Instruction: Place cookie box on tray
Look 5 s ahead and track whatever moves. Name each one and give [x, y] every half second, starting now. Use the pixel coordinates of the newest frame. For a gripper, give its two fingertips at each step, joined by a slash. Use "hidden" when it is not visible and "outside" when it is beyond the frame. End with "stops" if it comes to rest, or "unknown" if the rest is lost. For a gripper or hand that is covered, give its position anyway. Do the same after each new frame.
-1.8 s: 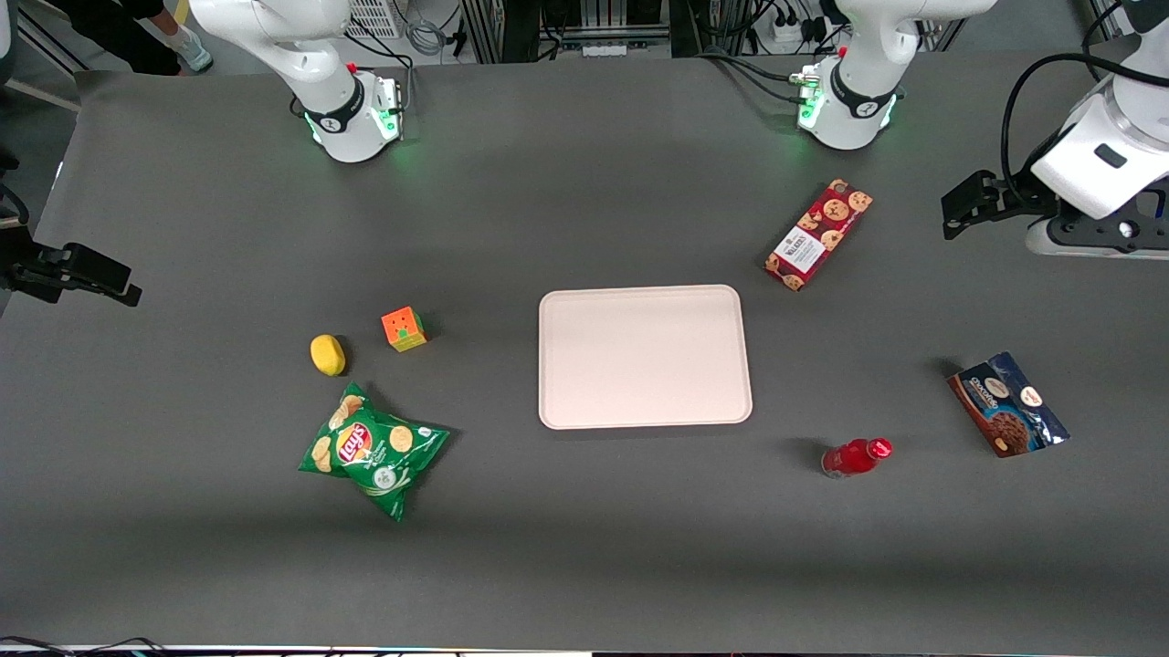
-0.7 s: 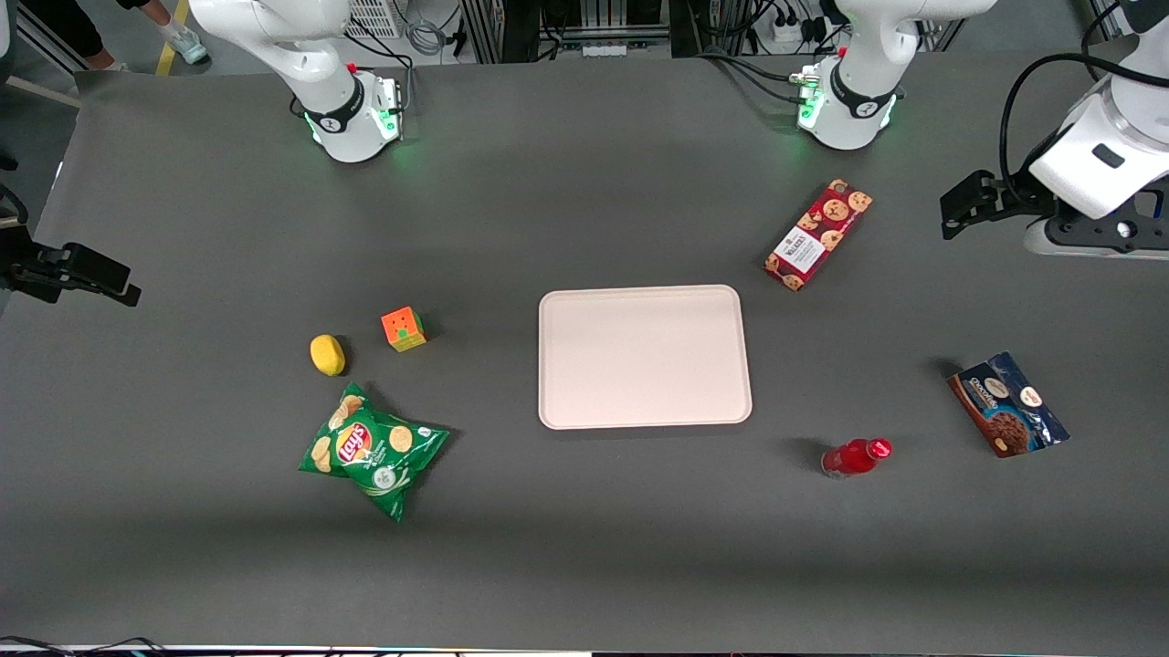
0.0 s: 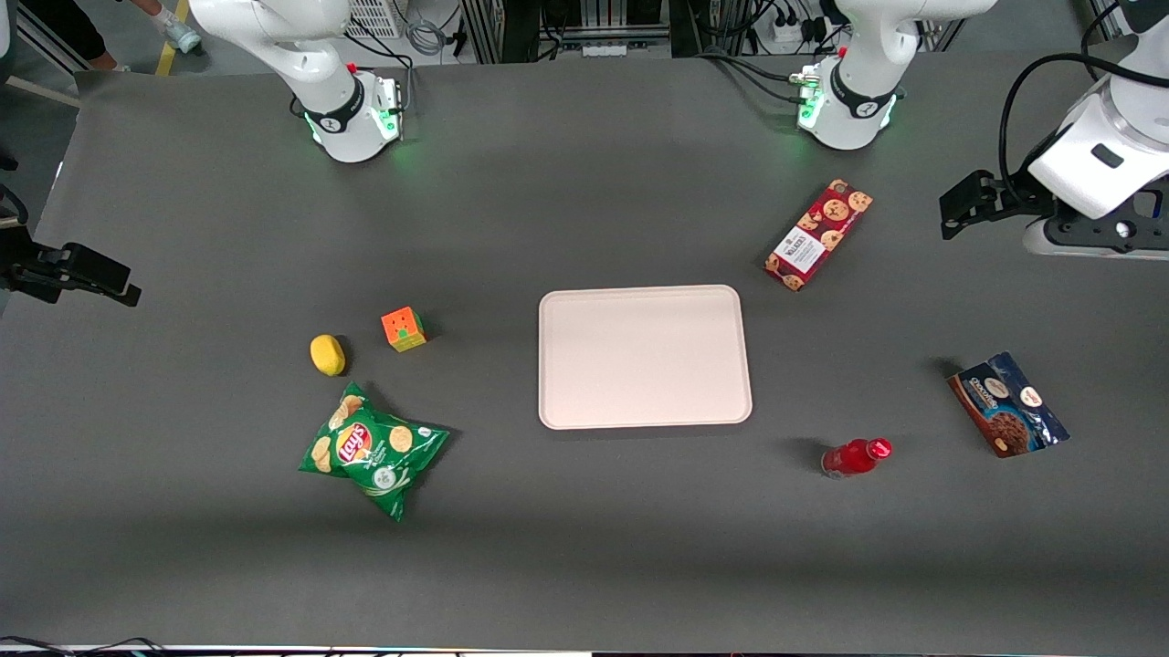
right gripper: [946, 235]/[943, 204] [943, 235]/[939, 204] [946, 241]/[942, 209] [1016, 275]/[1016, 250] [1082, 314]/[1080, 297] [1093, 352]/[1081, 337] [1035, 402]/[1022, 386] [1013, 420]/[1003, 403] [1004, 419]/[995, 404] stops

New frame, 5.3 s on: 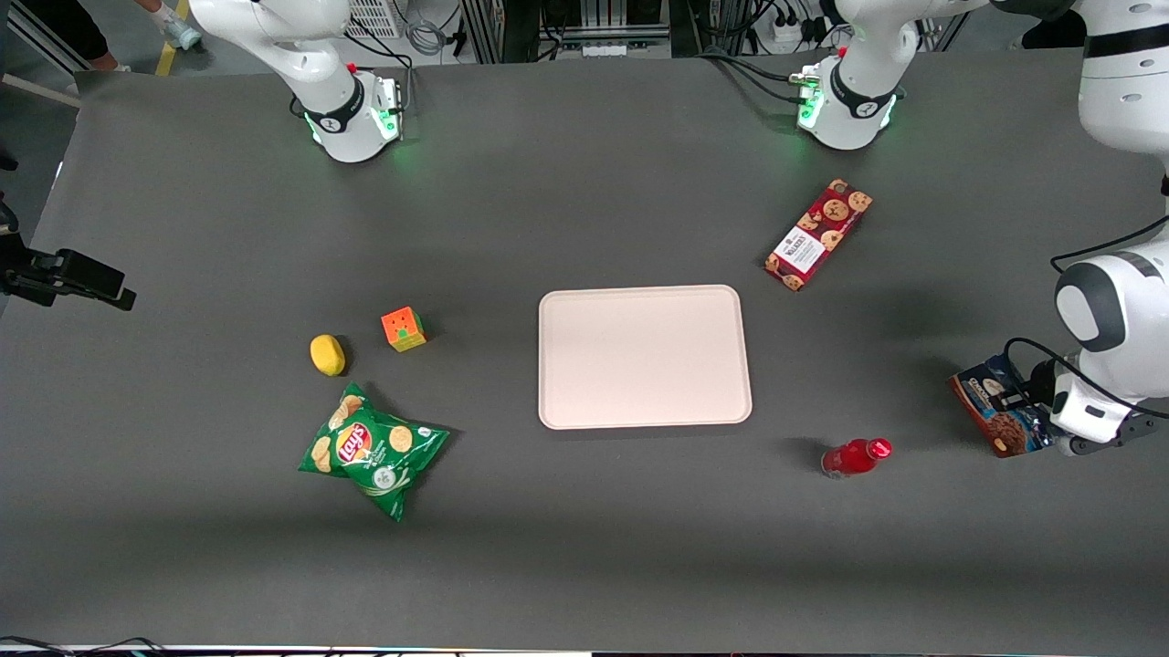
blue cookie box: [1008, 405] [1017, 407] [1101, 349] [987, 324] [824, 306] [737, 314] [724, 324] [712, 328] stops
right gripper: [1008, 411]/[1001, 396] [1019, 403]/[1012, 389] [1110, 347]/[1103, 331] [988, 314]/[980, 297] [819, 300]/[811, 282] [740, 325]/[727, 311] [736, 333]/[713, 329] [726, 338]/[701, 335] [731, 347]/[705, 345] [735, 347]/[700, 344] [741, 342]/[698, 339]

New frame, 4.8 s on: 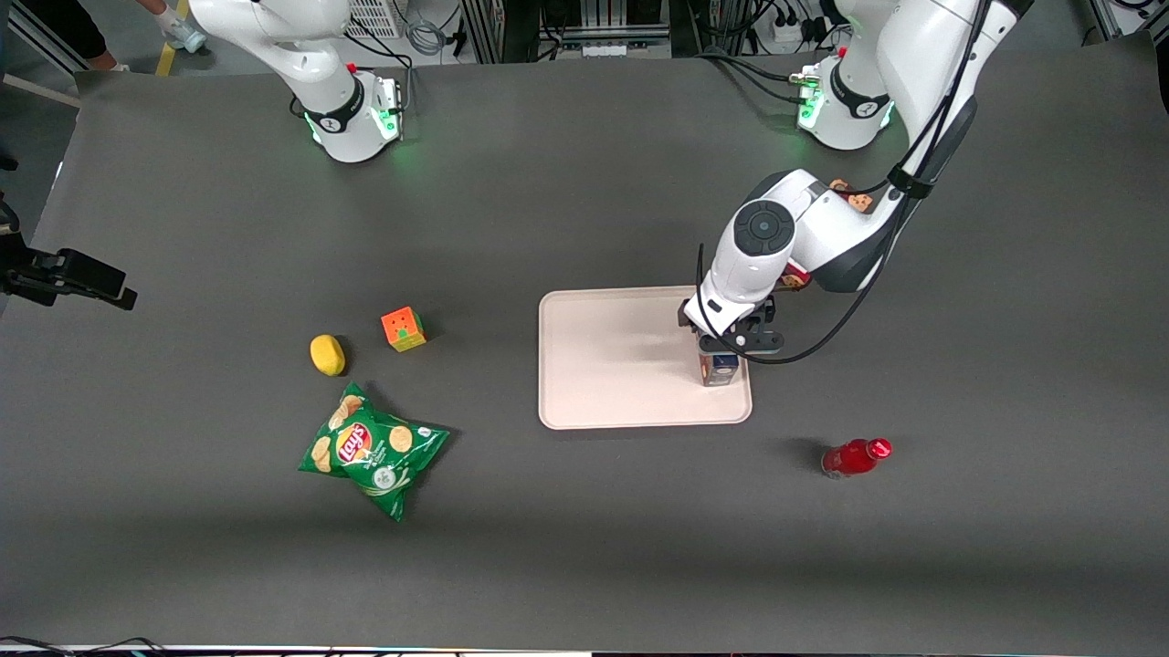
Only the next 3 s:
right gripper: [738, 347]/[696, 343] [747, 335]/[702, 333] [834, 289]/[821, 267] [920, 282]/[915, 251] [937, 267]/[932, 234] [924, 263]/[919, 230] [915, 261]/[910, 228]

